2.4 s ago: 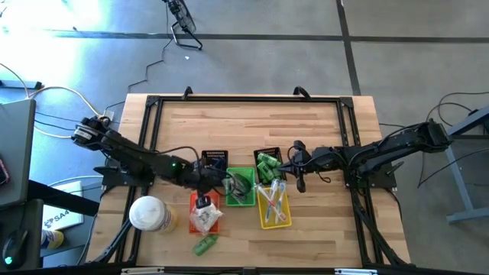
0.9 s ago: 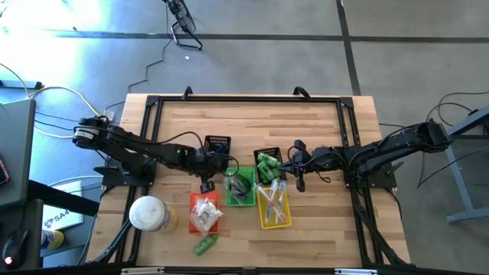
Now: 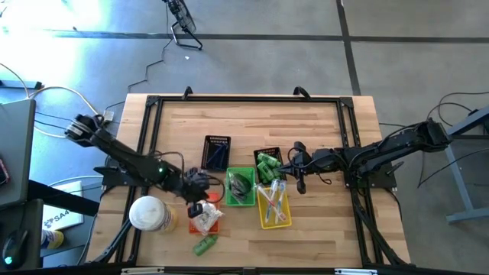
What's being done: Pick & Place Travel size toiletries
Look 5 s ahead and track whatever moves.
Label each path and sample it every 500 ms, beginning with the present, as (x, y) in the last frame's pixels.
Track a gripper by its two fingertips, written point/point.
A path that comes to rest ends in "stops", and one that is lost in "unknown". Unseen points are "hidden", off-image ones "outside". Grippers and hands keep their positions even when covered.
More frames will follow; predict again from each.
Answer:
orange basket: (204, 212) (204, 212) (205, 211) (209, 203) (212, 196) stops
clear packets of white toiletries: (206, 216) (205, 216) (206, 215) (209, 207) (213, 199) stops
robot's left gripper: (209, 197)/(209, 197) (201, 204)/(201, 204) (201, 203)/(201, 203) (210, 200)/(210, 200) (214, 186)/(214, 186) (214, 182)/(214, 182) (213, 178)/(213, 178) (207, 195)/(207, 195) (204, 201)/(204, 201) (210, 203)/(210, 203) (213, 213)/(213, 213)

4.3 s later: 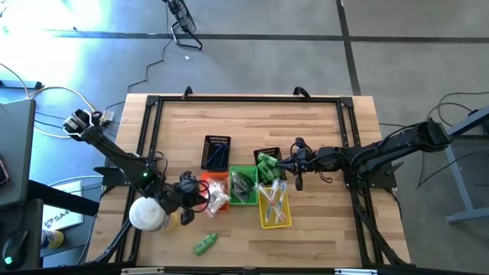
robot's left gripper: (207, 201)/(207, 201) (213, 209)/(213, 209) (210, 218)/(210, 218) (207, 218)/(207, 222) (204, 209)/(204, 226) (204, 208)/(205, 227) (204, 208)/(205, 227) (204, 207)/(205, 226) (204, 206)/(208, 224) (209, 210)/(213, 227) (217, 221)/(221, 237)

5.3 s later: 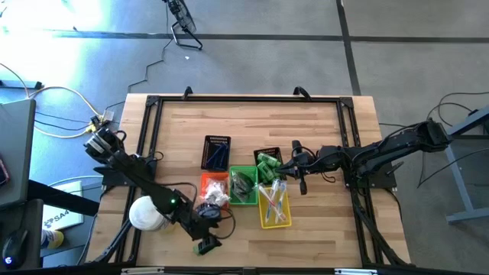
small green bottle: (206, 244) (206, 244) (206, 244) (206, 244) (206, 244) (207, 245) (208, 243) (211, 230) (220, 213) (230, 198) (239, 184)
robot's left gripper: (218, 228)/(222, 245) (211, 231)/(216, 249) (205, 234)/(213, 251) (200, 236)/(209, 252) (201, 238)/(207, 249) (203, 242)/(207, 250) (204, 241)/(206, 249) (209, 228)/(211, 237) (213, 195)/(215, 205) (222, 188)/(225, 197) (240, 176)/(241, 185)
robot's right gripper: (275, 171)/(275, 171) (275, 171)/(275, 171) (275, 171)/(275, 171) (275, 171)/(275, 171) (275, 171)/(275, 171) (275, 172)/(275, 172) (275, 172)/(275, 172) (278, 181)/(278, 181) (280, 178)/(280, 178) (279, 178)/(279, 178) (275, 182)/(275, 182)

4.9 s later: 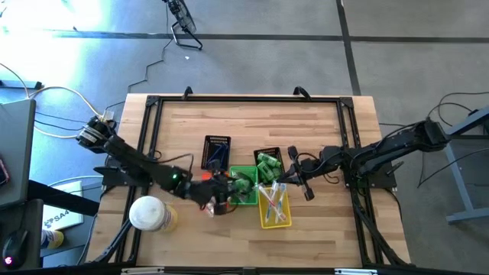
small green bottle: (239, 186) (240, 176) (240, 167) (248, 166) (256, 166) stops
robot's left gripper: (238, 180)/(239, 189) (243, 161)/(244, 170) (242, 156)/(242, 165) (248, 160)/(247, 170) (257, 162)/(256, 171) stops
robot's right gripper: (276, 181)/(276, 181) (275, 179)/(275, 179) (278, 169)/(278, 169) (275, 165)/(275, 165) (274, 166)/(274, 157) (265, 172)/(265, 157) (253, 176)/(252, 160) (253, 173)/(253, 160) stops

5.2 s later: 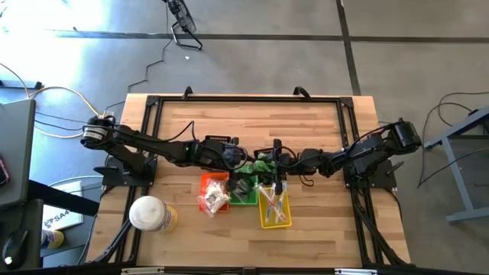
small green bottle: (259, 166) (264, 162) (267, 160) stops
robot's left gripper: (256, 161)/(256, 174) (245, 155)/(245, 168) (243, 155)/(243, 166) (243, 155)/(243, 165) (243, 155)/(243, 165) (243, 155)/(243, 166) (243, 155)/(243, 166) (247, 158)/(246, 165) (246, 162)/(246, 163) (245, 162)/(245, 163) (237, 176)/(237, 176)
robot's right gripper: (253, 171)/(253, 163) (259, 166)/(259, 158) (269, 166)/(270, 159) (270, 168)/(272, 162) (269, 169)/(271, 160) (267, 166)/(269, 156) (267, 165)/(266, 158) (267, 165)/(267, 165) (267, 164)/(267, 164) (267, 164)/(267, 163) (268, 170)/(268, 170)

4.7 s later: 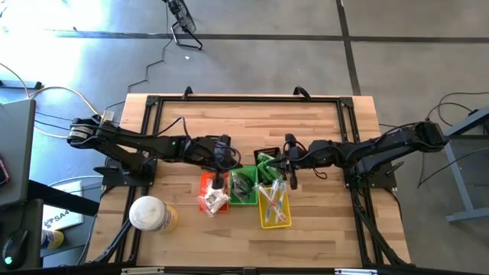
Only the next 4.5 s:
robot's left gripper: (243, 166)/(243, 166) (231, 175)/(231, 175) (213, 172)/(213, 172) (200, 169)/(200, 169) (190, 166)/(190, 167) (183, 165)/(183, 165) (184, 165)/(184, 166) (193, 169)/(193, 169) stops
robot's right gripper: (267, 164)/(267, 164) (271, 171)/(271, 171) (282, 173)/(282, 173) (291, 175)/(291, 174) (291, 176)/(291, 176) (291, 176)/(291, 176) (294, 175)/(294, 174) (299, 172)/(299, 172) (308, 166)/(308, 166) (311, 154)/(311, 154)

